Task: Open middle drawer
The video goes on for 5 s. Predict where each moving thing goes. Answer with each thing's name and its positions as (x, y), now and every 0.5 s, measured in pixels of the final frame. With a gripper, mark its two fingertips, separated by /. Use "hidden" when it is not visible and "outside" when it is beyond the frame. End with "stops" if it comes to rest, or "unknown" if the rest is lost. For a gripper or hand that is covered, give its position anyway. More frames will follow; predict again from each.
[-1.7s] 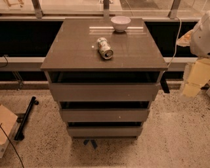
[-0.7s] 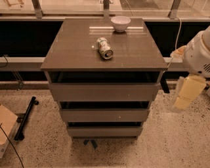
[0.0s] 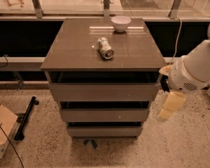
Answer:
robot gripper: (159, 71)/(160, 120) (160, 72)/(158, 120) (155, 76)/(152, 123) (148, 82)/(143, 128) (139, 92)/(136, 135) (134, 98)/(132, 137) (133, 102)/(131, 138) (132, 104)/(130, 138) (133, 103)/(128, 135) (134, 102)/(125, 131) (135, 104)/(124, 132)

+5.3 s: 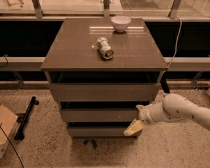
gray middle drawer: (104, 113) (104, 113) (104, 113) (104, 113) (104, 113) (104, 113) (104, 113) (104, 113) (104, 115) (104, 118) (104, 120)
robot gripper: (136, 106)/(126, 134) (135, 106)/(126, 133) (133, 105)/(125, 132) (132, 104)/(124, 128) (131, 105)/(123, 129) (130, 105)/(121, 129) (129, 105)/(121, 128) (127, 106)/(122, 124) (127, 111)/(125, 122) (127, 117)/(127, 123) (128, 120)/(128, 125)

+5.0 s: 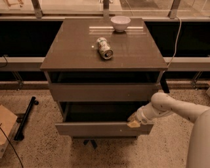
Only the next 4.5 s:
gray middle drawer: (104, 120) (104, 120) (104, 120) (104, 120) (104, 120) (104, 123) (104, 127) (105, 129) (105, 131) (104, 132)
robot gripper: (128, 120)/(128, 125) (128, 118)/(128, 128) (130, 112)/(128, 140) (130, 115)/(129, 139) (130, 119)/(130, 139) (131, 125)/(131, 138) (132, 135)/(132, 144) (133, 139)/(133, 150) (136, 141)/(134, 158) (138, 144)/(136, 165)

